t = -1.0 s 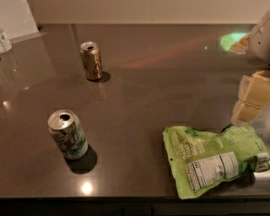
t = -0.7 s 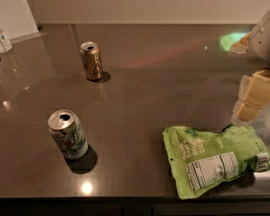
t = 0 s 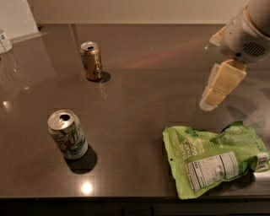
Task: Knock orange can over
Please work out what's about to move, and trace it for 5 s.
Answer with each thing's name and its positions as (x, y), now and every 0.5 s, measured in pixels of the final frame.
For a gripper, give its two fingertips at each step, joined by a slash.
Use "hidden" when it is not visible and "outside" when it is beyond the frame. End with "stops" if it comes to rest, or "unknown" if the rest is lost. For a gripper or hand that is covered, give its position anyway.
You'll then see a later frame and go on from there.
orange can: (92, 61) (92, 61) (92, 61) (92, 61) (92, 61) (92, 61) (92, 61) (92, 61) (92, 61) (94, 59) (98, 57)
robot gripper: (206, 107)/(211, 41) (177, 91)/(190, 32) (151, 76)/(170, 26) (127, 70)/(149, 26) (107, 67)/(130, 28) (96, 66)/(119, 31) (86, 67)/(109, 34) (79, 66)/(102, 38) (77, 65)/(96, 41) (83, 60)/(94, 46) (88, 57)/(95, 45)

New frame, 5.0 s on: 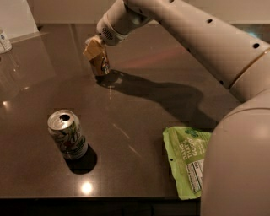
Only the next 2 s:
orange can: (98, 57) (107, 58) (118, 66) (126, 72) (131, 75)
robot gripper: (88, 57)/(95, 45) (96, 58)/(102, 46) (106, 67)/(111, 54) (115, 76)/(118, 62) (121, 80)/(123, 66)

